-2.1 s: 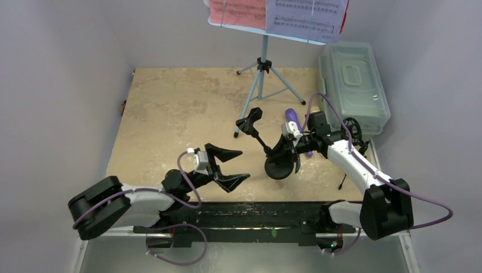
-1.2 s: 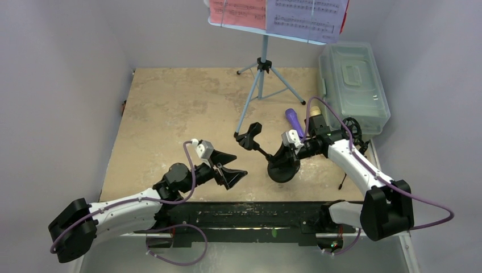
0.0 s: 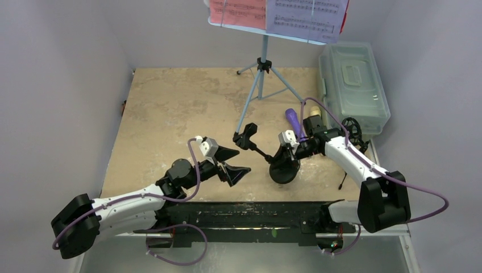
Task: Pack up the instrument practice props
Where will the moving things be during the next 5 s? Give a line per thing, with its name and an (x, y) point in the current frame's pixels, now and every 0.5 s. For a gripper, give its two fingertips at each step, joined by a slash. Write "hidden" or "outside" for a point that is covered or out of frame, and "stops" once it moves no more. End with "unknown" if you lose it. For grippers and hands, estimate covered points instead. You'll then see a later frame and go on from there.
robot's left gripper: (239, 152)/(250, 168) (234, 150)/(245, 167) (234, 153)/(246, 166) (237, 153)/(248, 167) (228, 154)/(238, 169) (236, 158)/(246, 172) (252, 157)/(261, 173) (255, 153)/(265, 173) (261, 150)/(269, 169) (264, 148)/(270, 162) (267, 155)/(268, 158)

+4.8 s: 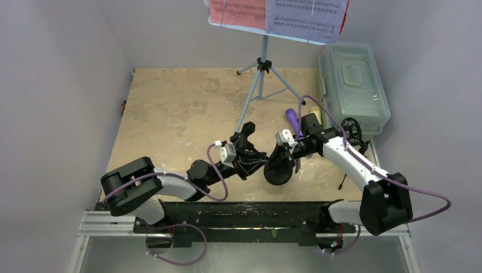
black desktop microphone stand: (265, 157) (263, 149) (260, 144) (260, 148) (260, 155) (261, 156) (261, 157) (261, 156) (260, 150) (260, 143) (259, 139)
robot's left gripper: (267, 156)/(268, 158) (263, 149)/(266, 151) (259, 140)/(262, 140) (244, 150)/(259, 159) (251, 162)/(261, 183) (259, 159)/(266, 172) (264, 159)/(267, 165) (264, 157)/(268, 164) (265, 157)/(268, 161) (262, 147)/(265, 149) (260, 139)/(263, 138)
robot's right gripper: (265, 169)/(264, 165) (263, 164)/(263, 161) (262, 155)/(262, 151) (262, 161)/(261, 158) (263, 167)/(262, 164) (263, 168)/(262, 165) (263, 169)/(262, 166) (263, 169)/(262, 166) (263, 169)/(262, 165) (262, 159)/(261, 155) (261, 149)/(262, 146)

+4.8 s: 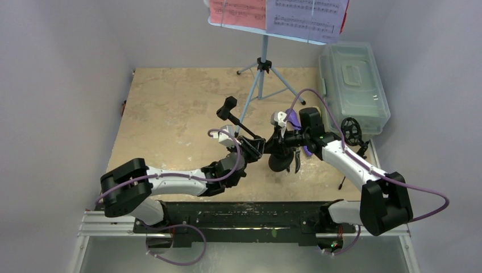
black desktop microphone stand: (259, 139) (258, 139) (258, 150) (259, 154) (260, 155) (261, 156) (259, 148) (258, 140) (257, 142) (258, 147) (258, 151)
robot's left gripper: (261, 140)/(264, 139) (256, 141)/(267, 137) (245, 155)/(260, 168) (250, 158)/(263, 177) (255, 151)/(265, 165) (262, 155)/(264, 157) (258, 143)/(260, 143) (258, 140)/(261, 139) (251, 147)/(264, 147) (248, 159)/(258, 172) (255, 157)/(264, 170)
robot's right gripper: (262, 151)/(262, 148) (261, 152)/(261, 149) (262, 161)/(262, 158) (262, 165)/(262, 162) (263, 167)/(262, 164) (263, 167)/(262, 163) (261, 155)/(262, 152) (263, 151)/(264, 148) (261, 154)/(261, 151) (261, 159)/(261, 156) (261, 162)/(261, 159)

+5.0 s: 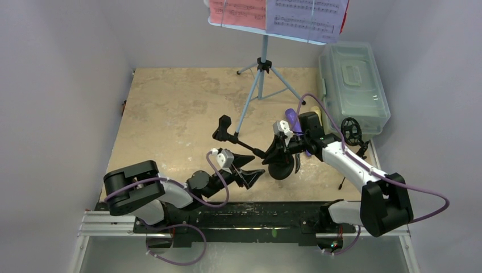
black desktop microphone stand: (258, 151) (259, 151) (259, 151) (259, 152) (259, 151) (259, 151) (261, 150) (267, 152) stops
robot's left gripper: (255, 157)/(265, 169) (255, 152)/(262, 159) (261, 151)/(264, 154) (259, 150)/(266, 159) (235, 150)/(246, 164) (231, 135)/(243, 144) (234, 133)/(236, 133) (252, 139)/(254, 140) (260, 144)/(267, 149) (250, 159)/(260, 170) (259, 150)/(268, 160)

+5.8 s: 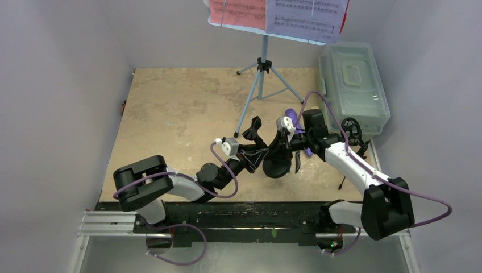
black desktop microphone stand: (269, 152) (239, 134) (210, 116) (183, 99) (167, 85) (163, 82) stops
robot's left gripper: (266, 144)/(268, 147) (260, 145)/(263, 147) (226, 125)/(230, 126) (179, 91)/(183, 91) (162, 77)/(166, 76) (153, 82)/(172, 75) (154, 95)/(172, 85) (179, 111)/(192, 104) (198, 121)/(207, 117) (205, 124)/(218, 125) (213, 124)/(228, 130)
robot's right gripper: (262, 158)/(262, 154) (264, 165)/(261, 148) (267, 163)/(265, 141) (271, 164)/(268, 142) (271, 166)/(269, 144) (271, 166)/(269, 145) (274, 165)/(272, 144) (280, 164)/(280, 141) stops

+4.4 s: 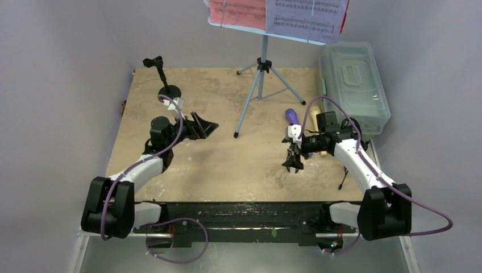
blue music stand with sheet music: (270, 44) (270, 44) (270, 44) (270, 44) (268, 44) (254, 45) (243, 50) (233, 55) (227, 58) stops
robot's left gripper: (205, 124)/(217, 125) (211, 124)/(226, 129) (230, 116)/(245, 125) (241, 90)/(260, 97) (249, 91)/(255, 92) (244, 97)/(246, 97) (229, 111)/(231, 112) (228, 119)/(230, 119) (221, 120)/(240, 121) (210, 130)/(231, 138) (197, 131)/(217, 143)
robot's right gripper: (282, 164)/(282, 142) (282, 164)/(282, 143) (282, 164)/(282, 143) (282, 164)/(282, 142) (282, 164)/(282, 142) (282, 164)/(282, 142) (282, 164)/(282, 142) (283, 164)/(283, 141) (288, 160)/(287, 136) (295, 132)/(297, 103) (297, 83)/(307, 52)

